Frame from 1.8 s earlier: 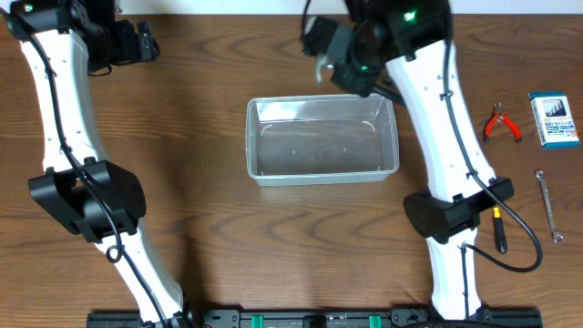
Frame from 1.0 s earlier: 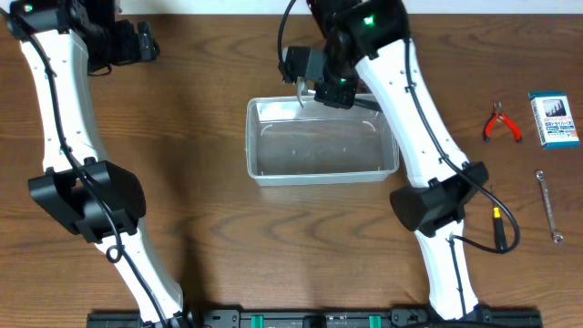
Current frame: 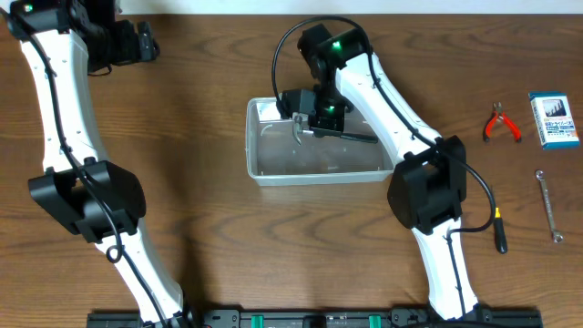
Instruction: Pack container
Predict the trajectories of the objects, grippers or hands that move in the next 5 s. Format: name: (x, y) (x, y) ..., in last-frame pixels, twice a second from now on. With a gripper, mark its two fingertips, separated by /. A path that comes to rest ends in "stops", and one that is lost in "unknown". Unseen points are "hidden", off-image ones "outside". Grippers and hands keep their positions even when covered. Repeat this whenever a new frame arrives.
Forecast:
small hammer with black handle: (334, 133) (333, 143) (332, 149) stops
robot's right gripper: (319, 134)/(319, 134) (319, 142)/(319, 142) (318, 145)/(319, 137) (310, 139)/(317, 109) (349, 121)/(378, 72) (445, 114)/(513, 102) (453, 94)/(524, 88) (453, 101)/(522, 101) (526, 92)/outside (516, 101)/(576, 115) (507, 111)/(560, 117)

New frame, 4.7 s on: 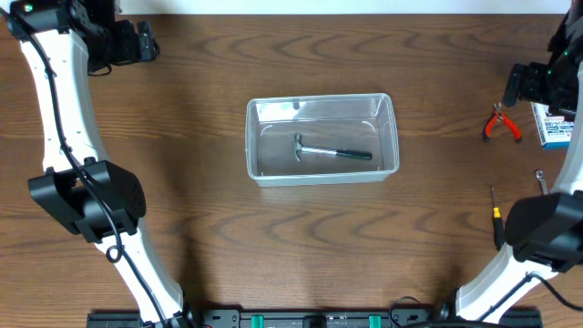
robot's right gripper: (512, 104)/(569, 118) (507, 106)/(557, 111) (478, 107)/(520, 124) (474, 113)/(515, 130) (479, 108)/(520, 125) (477, 109)/(516, 125) (474, 106)/(512, 123) (476, 107)/(515, 124) (477, 108)/(516, 124) (479, 112)/(518, 127) (471, 113)/(511, 127)

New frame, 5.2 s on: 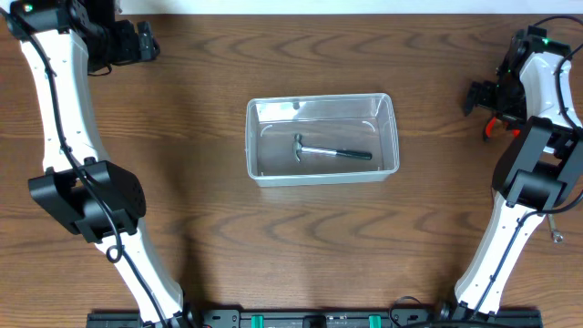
red-handled pliers: (502, 124) (502, 124) (502, 124) (502, 124) (502, 124) (502, 124) (502, 124) (502, 124) (503, 125) (504, 126) (496, 76)
robot's right gripper: (470, 113)/(510, 127) (470, 113)/(510, 126) (469, 113)/(508, 127) (473, 114)/(512, 128) (472, 113)/(511, 128) (472, 113)/(511, 128) (470, 117)/(508, 131) (472, 116)/(504, 128) (485, 121)/(496, 126) (492, 127)/(493, 127) (478, 78)/(480, 78)

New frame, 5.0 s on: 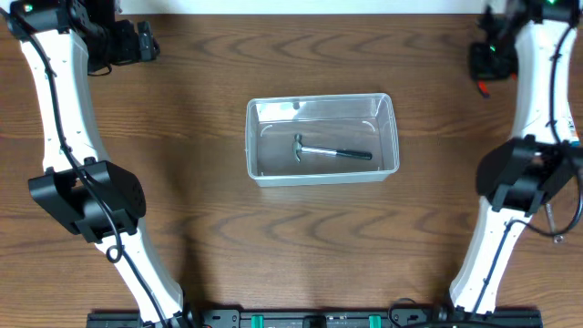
red-handled pliers: (496, 76) (373, 73) (356, 106) (343, 132) (336, 143) (333, 146) (333, 141) stops
robot's right gripper: (478, 78)/(480, 78) (369, 89)/(369, 88) (353, 129)/(353, 128) (345, 143)/(345, 142) (341, 152)/(342, 150) (341, 151)/(348, 143) (327, 116)/(356, 86) (386, 60)/(439, 36) (489, 95)/(563, 91) (511, 117)/(571, 143) (494, 160)/(544, 187)

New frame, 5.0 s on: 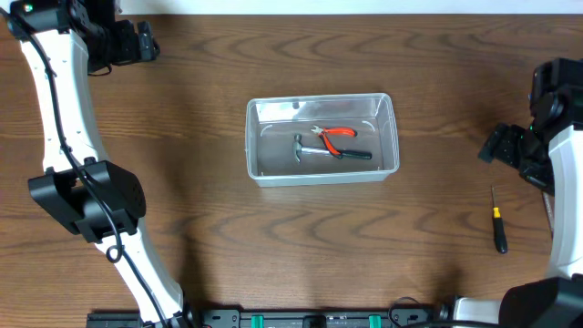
robot's right gripper: (494, 160)/(544, 187) (505, 119)/(557, 132) (551, 100)/outside (535, 130)/(581, 137) (569, 87)/outside (561, 97)/outside (555, 101)/outside (549, 109)/outside (544, 112)/outside (551, 117)/outside (548, 120)/outside

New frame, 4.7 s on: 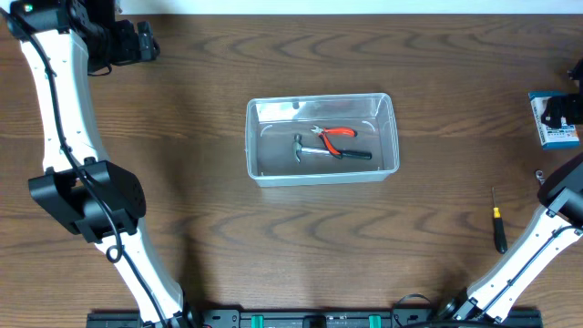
blue and white box: (554, 119) (554, 119) (554, 119) (554, 119) (555, 119) (556, 118) (557, 118) (557, 118) (557, 79) (441, 55) (371, 77)
robot's right gripper: (549, 119)/outside (547, 123)/outside (543, 127)/outside (542, 132)/(581, 129) (543, 133)/(581, 131) (546, 127)/(581, 125) (548, 126)/(579, 124) (549, 125)/(576, 124) (544, 86)/(575, 81) (442, 63)/(467, 42) (347, 104)/(357, 74)

